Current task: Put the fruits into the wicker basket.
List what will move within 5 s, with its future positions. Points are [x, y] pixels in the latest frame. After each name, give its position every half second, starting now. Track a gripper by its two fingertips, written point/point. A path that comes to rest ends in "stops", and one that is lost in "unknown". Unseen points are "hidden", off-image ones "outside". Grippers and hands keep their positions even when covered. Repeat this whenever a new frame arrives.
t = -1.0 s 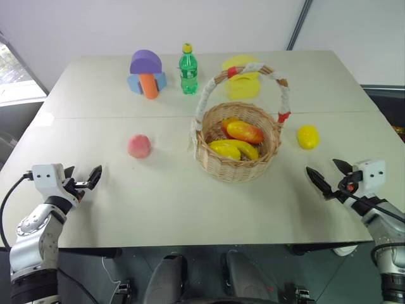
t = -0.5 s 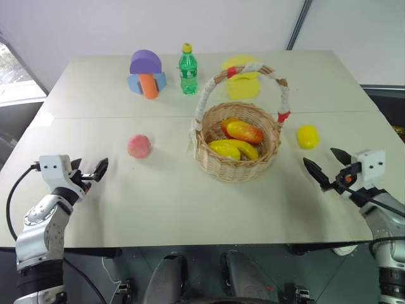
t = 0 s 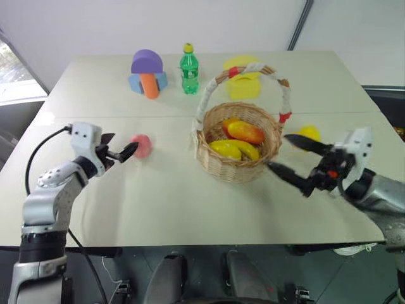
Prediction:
pink peach: [139, 146] [140, 145] [152, 134] [208, 137] [254, 148] [254, 151] [254, 151] [254, 151] [254, 151] [254, 151] [272, 146]
yellow lemon: [308, 137] hidden hidden hidden [308, 137] [309, 136] [306, 132] [253, 133] [223, 131] [217, 131] [241, 125]
wicker basket: [240, 130] [240, 130] [240, 130] [240, 130] [240, 130] [240, 130] [240, 130] [240, 130] [240, 130] [240, 130] [262, 124]
left gripper: [138, 142]/[115, 133] [154, 145]/[132, 136] [165, 131]/[142, 122] [209, 139]/[189, 120] [241, 153]/[222, 128] [241, 159]/[223, 133] [231, 158]/[213, 133] [208, 157]/[192, 134] [211, 156]/[194, 133] [218, 156]/[201, 132] [217, 158]/[200, 134]
right gripper: [266, 163]/[283, 136] [226, 170]/[241, 136] [236, 157]/[252, 125] [267, 144]/[288, 126] [297, 134]/[324, 129] [299, 135]/[320, 129] [293, 134]/[315, 125] [246, 141]/[268, 123] [256, 150]/[277, 126] [264, 122]/[286, 110] [294, 112]/[305, 107]

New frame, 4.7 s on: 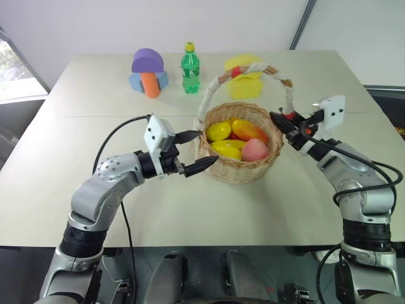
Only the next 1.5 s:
pink peach: [254, 151] [283, 143] [313, 135] [328, 129]
yellow lemon: [217, 131] [258, 120] [298, 109] [320, 102]
wicker basket: [240, 130] [277, 121] [315, 111] [334, 105]
left gripper: [219, 157]/[202, 132] [215, 158]/[198, 135] [212, 159]/[194, 137] [199, 160]/[181, 140]
right gripper: [270, 112]/[280, 108] [310, 113]/[322, 107] [351, 113]/[363, 106] [366, 122]/[397, 118]

